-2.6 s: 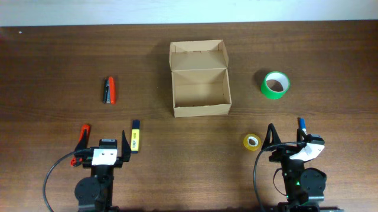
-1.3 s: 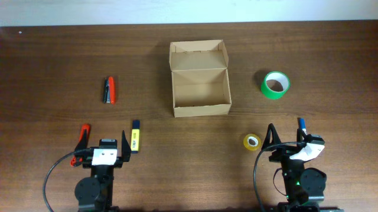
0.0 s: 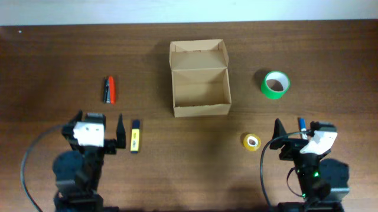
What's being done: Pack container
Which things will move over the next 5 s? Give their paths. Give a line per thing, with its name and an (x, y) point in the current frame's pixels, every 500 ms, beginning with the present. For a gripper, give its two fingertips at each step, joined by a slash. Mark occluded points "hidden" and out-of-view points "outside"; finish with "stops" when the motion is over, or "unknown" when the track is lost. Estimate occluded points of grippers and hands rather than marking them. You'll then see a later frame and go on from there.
green tape roll: (275, 85) (275, 85) (275, 85) (276, 86) (278, 89) (282, 84) (261, 62) (217, 70) (212, 85) (209, 90) (208, 90)
robot's left gripper: (84, 112)/(120, 115) (96, 67)/(129, 74) (102, 69)/(131, 74) (100, 70)/(129, 74) (100, 71)/(129, 75) (100, 71)/(129, 75) (98, 71)/(128, 75) stops
robot's right gripper: (278, 120)/(310, 122) (275, 71)/(307, 73) (266, 69)/(292, 70) (251, 79)/(273, 79) (259, 90)/(276, 91) (267, 95)/(267, 95) (239, 45)/(239, 45) (201, 83)/(201, 83) (201, 93)/(202, 93) (199, 96)/(204, 93) (209, 71)/(219, 65)

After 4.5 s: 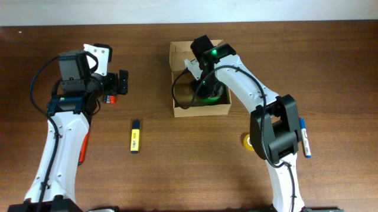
blue and white marker: (305, 138) (305, 138) (305, 138) (305, 138) (305, 138) (305, 138) (306, 135) (313, 121) (308, 96) (257, 47) (209, 81)
robot's left gripper: (97, 71)/(127, 75) (97, 71)/(127, 75) (96, 71)/(126, 74) (92, 66)/(123, 69) (91, 65)/(122, 69) (90, 62)/(121, 66) stops
robot's right gripper: (199, 96)/(204, 93) (209, 71)/(219, 65) (288, 101)/(306, 99) (300, 124)/(319, 125) (296, 134)/(312, 134) (300, 137)/(314, 138) (301, 139)/(312, 140) (304, 140)/(305, 140) (319, 92)/(319, 92) (245, 49)/(245, 49) (209, 84)/(209, 84)

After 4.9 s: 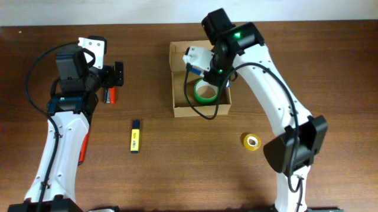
blue and white marker: (211, 77) (201, 96) (197, 103) hidden (196, 105) stops
small yellow tape roll: (252, 142) (252, 142) hidden (252, 142) (252, 142) (252, 142) (252, 142) (252, 143) (251, 141) (254, 115) (266, 73)
robot's right gripper: (210, 78)/(210, 78) (201, 97)/(201, 96) (201, 105)/(201, 105) (195, 85)/(201, 71) (280, 72)/(292, 69) (262, 135)/(272, 135) (256, 138)/(266, 138) (252, 143)/(261, 144) (256, 147)/(258, 147) (261, 112)/(261, 112) (275, 73)/(275, 73)

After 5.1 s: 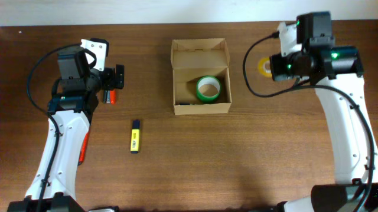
small yellow tape roll: (268, 67) (218, 78) (213, 82) (212, 86) stops
red and black stapler: (109, 90) (109, 90) (109, 90) (109, 90) (109, 90) (109, 90) (109, 90) (109, 90) (109, 90) (108, 86) (114, 56)
robot's left gripper: (90, 63)/(121, 68) (90, 63)/(121, 68) (90, 63)/(121, 68) (92, 63)/(123, 68) (92, 63)/(123, 68) (92, 77)/(123, 81) (98, 92)/(120, 92) (102, 94)/(121, 95) (101, 93)/(118, 94) (107, 93)/(113, 94) (114, 57)/(120, 59)
robot's right gripper: (277, 64)/(277, 64) (222, 71)/(222, 71) (212, 79)/(212, 78) (207, 87)/(214, 80) (207, 66)/(217, 56) (302, 81)/(336, 86) stops

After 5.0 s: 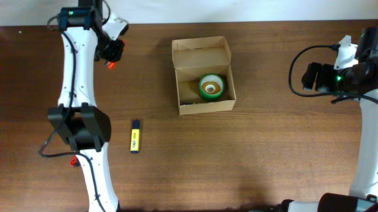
red and black stapler: (115, 54) (184, 66) (202, 86) hidden hidden hidden hidden hidden hidden hidden hidden
yellow highlighter with dark cap: (135, 137) hidden hidden hidden hidden hidden (135, 137) (135, 137) (133, 137) (130, 116) (126, 82)
robot's left gripper: (117, 54)/(123, 56) (196, 61)/(197, 68) (200, 83)/(200, 89) (205, 99)/(206, 104) (206, 89)/(210, 102) (142, 31)/(155, 41) (121, 133)/(138, 135) (130, 138)/(145, 138) (130, 137)/(142, 137) (132, 136)/(137, 136) (129, 92)/(134, 93)

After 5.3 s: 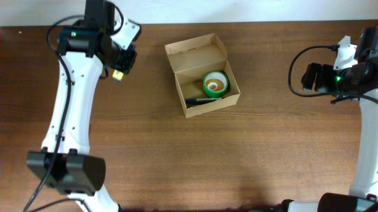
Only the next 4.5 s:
yellow highlighter with dark cap: (124, 62) (164, 71) (204, 79) (205, 87) (205, 90) (206, 90) (201, 90) (198, 94) stops
robot's left gripper: (126, 58)/(131, 61) (180, 64)/(183, 68) (208, 77)/(209, 82) (210, 85)/(211, 90) (209, 89)/(210, 93) (209, 87)/(211, 93) (209, 74)/(214, 86) (158, 23)/(171, 35) (87, 99)/(109, 106) (84, 150)/(100, 150)

